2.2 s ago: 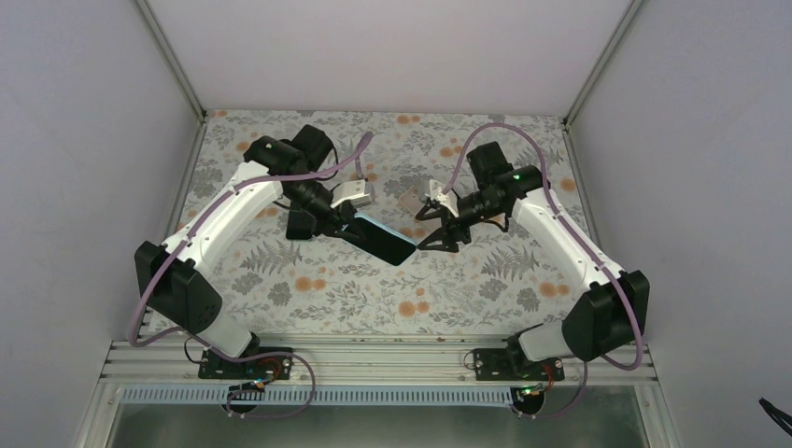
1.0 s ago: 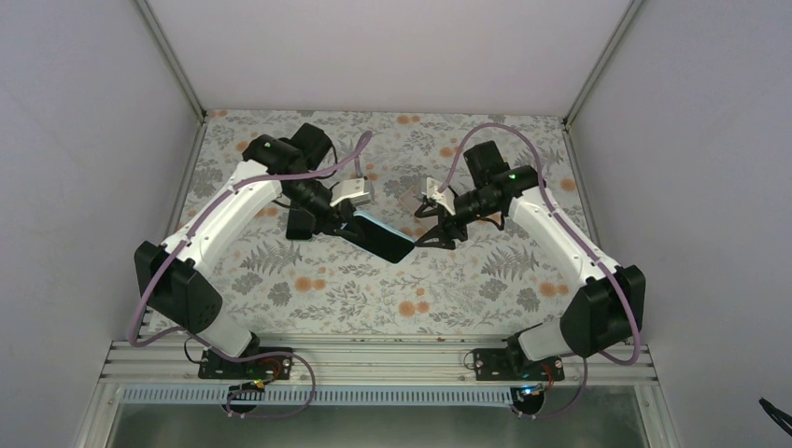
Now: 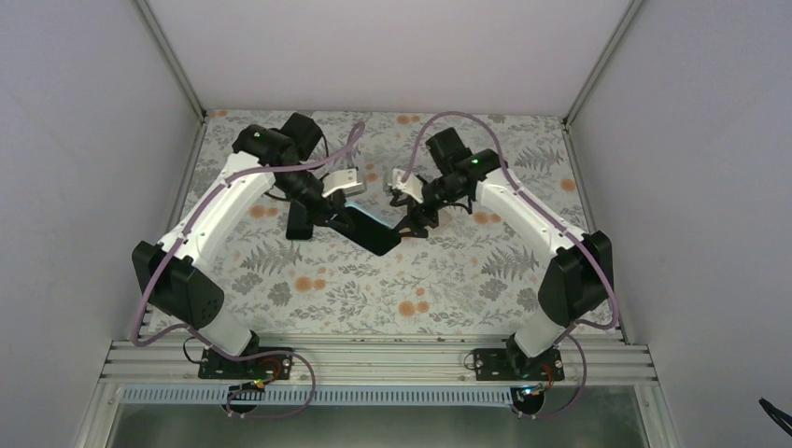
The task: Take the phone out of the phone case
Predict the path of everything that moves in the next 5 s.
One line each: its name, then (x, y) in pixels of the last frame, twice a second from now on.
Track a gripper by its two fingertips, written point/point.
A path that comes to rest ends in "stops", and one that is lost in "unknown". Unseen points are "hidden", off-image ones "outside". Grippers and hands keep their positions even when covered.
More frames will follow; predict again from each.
black phone: (366, 229) (357, 223) (352, 212) (376, 182) (420, 125) (404, 88) stops
light blue phone case: (366, 228) (357, 222) (352, 211) (376, 182) (420, 125) (404, 88) stops
robot's left gripper: (355, 223)/(355, 226) (345, 215)/(345, 218) (340, 206)/(340, 209) (325, 144)/(339, 183) (345, 117)/(365, 163) (380, 97)/(403, 138) (394, 97)/(417, 136) (399, 81)/(424, 120) (397, 85)/(421, 123) (390, 92)/(415, 129) (386, 90)/(411, 127)
robot's right gripper: (390, 236)/(391, 206) (369, 226)/(364, 202) (359, 218)/(359, 216) (392, 186)/(393, 184) (430, 134)/(432, 134) (413, 100)/(415, 100) stops

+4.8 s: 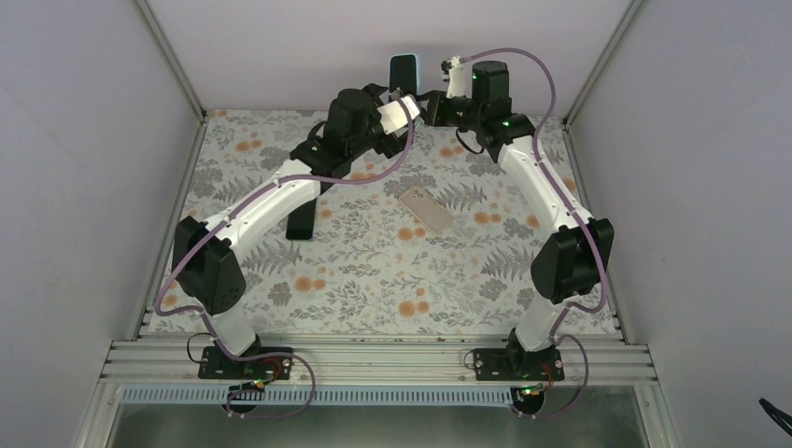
black phone: (403, 89) (406, 82) (405, 76) (408, 79) (398, 98) (352, 159) (357, 184) (363, 182) stops
light blue phone case: (403, 89) (406, 82) (406, 76) (409, 80) (428, 109) (464, 157) (462, 184) (469, 194) (479, 199) (484, 205) (484, 205)
robot's left gripper: (386, 90)/(411, 127) (381, 81)/(407, 112) (389, 92)/(400, 103) (397, 105)/(398, 106) (381, 109)/(382, 111) (344, 182)/(344, 184) (351, 199)/(351, 201) (360, 191)/(360, 193) (362, 190)/(361, 196) (364, 202)/(359, 238) (257, 107)/(289, 140)
robot's right gripper: (412, 102)/(413, 102) (412, 94)/(414, 94) (406, 97)/(407, 97) (403, 108)/(404, 107) (442, 118)/(444, 117) (466, 177)/(467, 176) (466, 204)/(468, 203) (479, 207)/(480, 207) (487, 214)/(494, 213) (518, 210)/(550, 197) (531, 160)/(574, 149)

